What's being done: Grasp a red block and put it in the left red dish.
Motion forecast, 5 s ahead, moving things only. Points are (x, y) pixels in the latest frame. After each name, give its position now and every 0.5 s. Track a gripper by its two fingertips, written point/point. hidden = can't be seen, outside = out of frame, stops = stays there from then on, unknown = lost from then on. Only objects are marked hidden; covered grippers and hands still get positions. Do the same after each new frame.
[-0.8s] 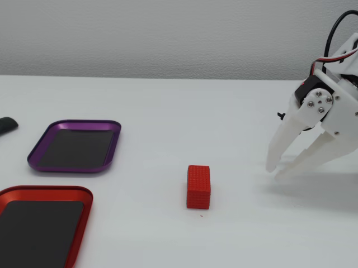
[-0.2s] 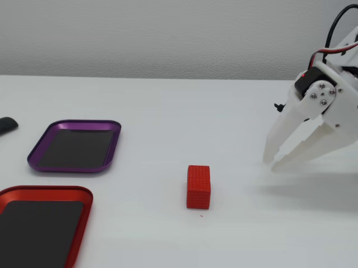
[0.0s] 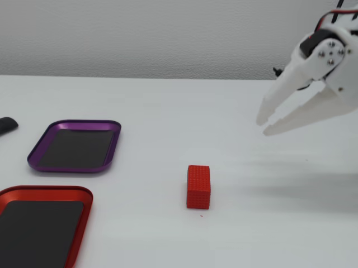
red block: (199, 187) (199, 187) (199, 187) (199, 187) (212, 186) (215, 149) (163, 95) (109, 104) (71, 150) (45, 170) (18, 218)
white gripper: (260, 124)/(265, 133) (187, 141)/(250, 155) (174, 172)/(242, 180) (171, 185)/(232, 197) (189, 196)/(232, 201) (196, 159)/(226, 165) (142, 97)/(168, 117) (86, 104)/(113, 128) (47, 154)/(78, 175) (18, 174)/(51, 195) (7, 186)/(47, 209)

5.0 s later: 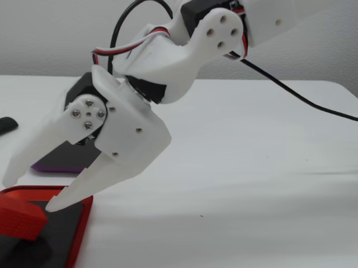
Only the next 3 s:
red block: (18, 218) (8, 222) stops
white gripper: (7, 186)/(47, 209) (33, 199)/(89, 217) (121, 126)/(206, 137) outside (247, 85)/(290, 133) (275, 150)/(287, 167) (282, 176)/(288, 184)

